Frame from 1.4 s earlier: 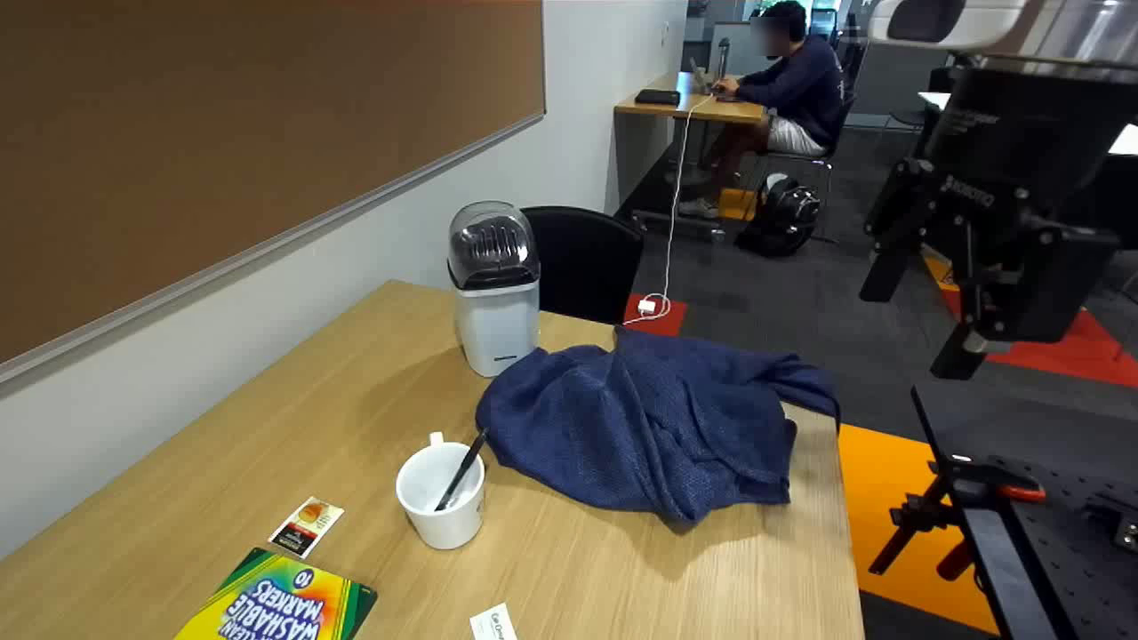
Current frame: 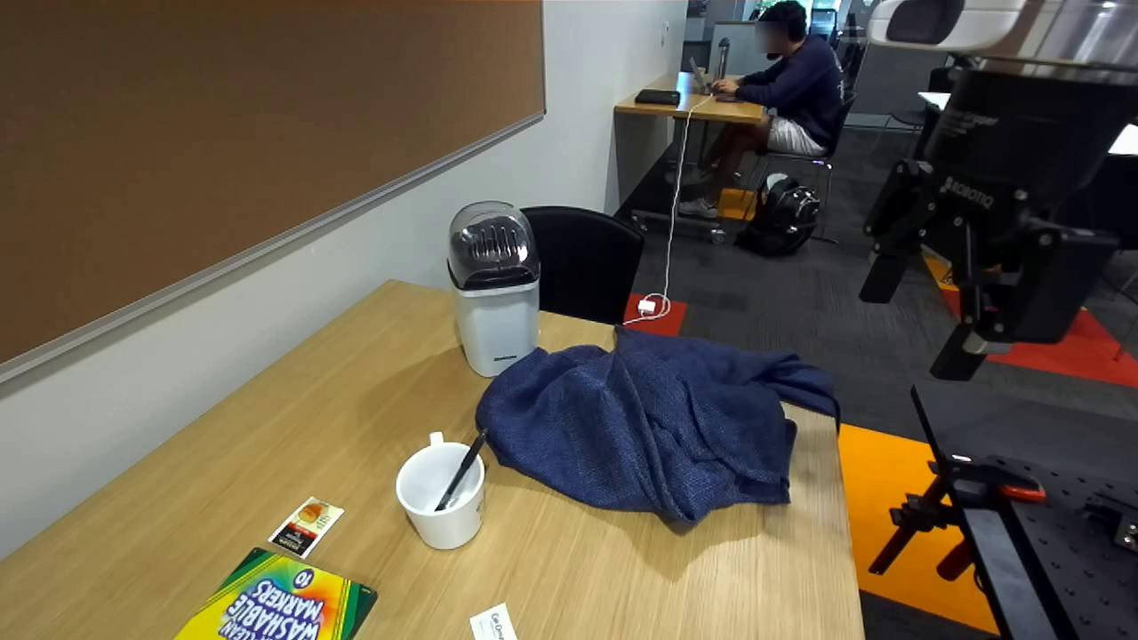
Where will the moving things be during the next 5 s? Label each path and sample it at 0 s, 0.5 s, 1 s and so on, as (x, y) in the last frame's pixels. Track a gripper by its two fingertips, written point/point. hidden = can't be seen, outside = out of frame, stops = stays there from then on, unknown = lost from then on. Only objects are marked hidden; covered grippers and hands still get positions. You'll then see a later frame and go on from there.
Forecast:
gripper: (868, 301)/(939, 370) (835, 284)/(907, 355) (744, 256)/(811, 330) (680, 254)/(751, 325) (615, 278)/(684, 345) (612, 284)/(679, 351) (574, 284)/(636, 353) (541, 308)/(596, 370) (502, 332)/(552, 390) (492, 367)/(538, 421) (488, 387)/(533, 437)

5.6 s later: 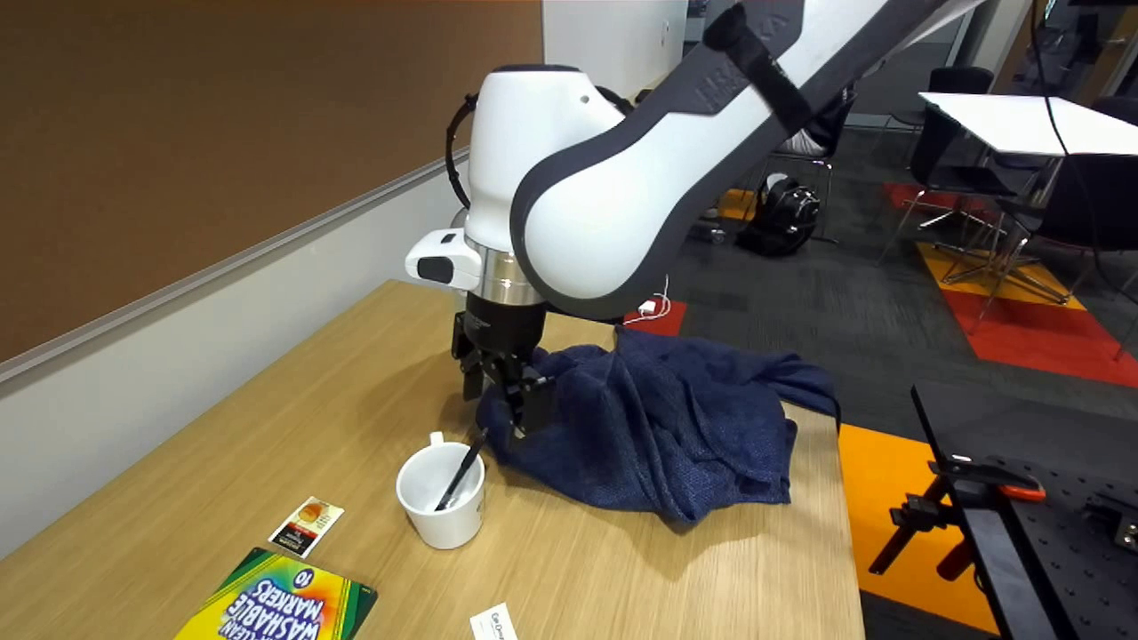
black pen: (457, 476) (457, 476) (457, 476) (459, 478) (455, 475) (532, 463) (608, 451) (679, 448) (661, 476) (608, 512) (603, 549)
gripper: (471, 398)/(513, 443) (468, 411)/(499, 447) (474, 417)/(501, 448) (487, 434)/(492, 439) (483, 432)/(487, 436) (520, 403)/(525, 408) (617, 362)/(623, 367) (723, 351)/(732, 355) (691, 387)/(699, 391) (634, 446)/(641, 451) (636, 483)/(643, 487)

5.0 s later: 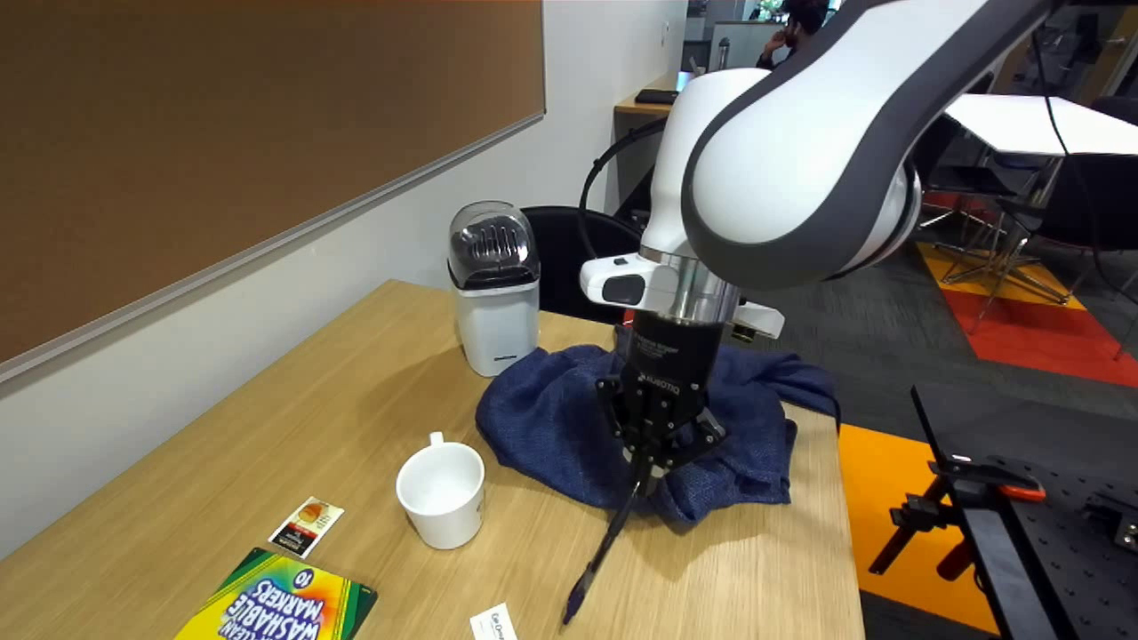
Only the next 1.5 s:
black pen: (603, 549) (604, 580) (598, 586) (590, 585)
gripper: (636, 483)/(643, 487) (632, 508)/(642, 514) (601, 486)/(650, 521) (564, 432)/(642, 490)

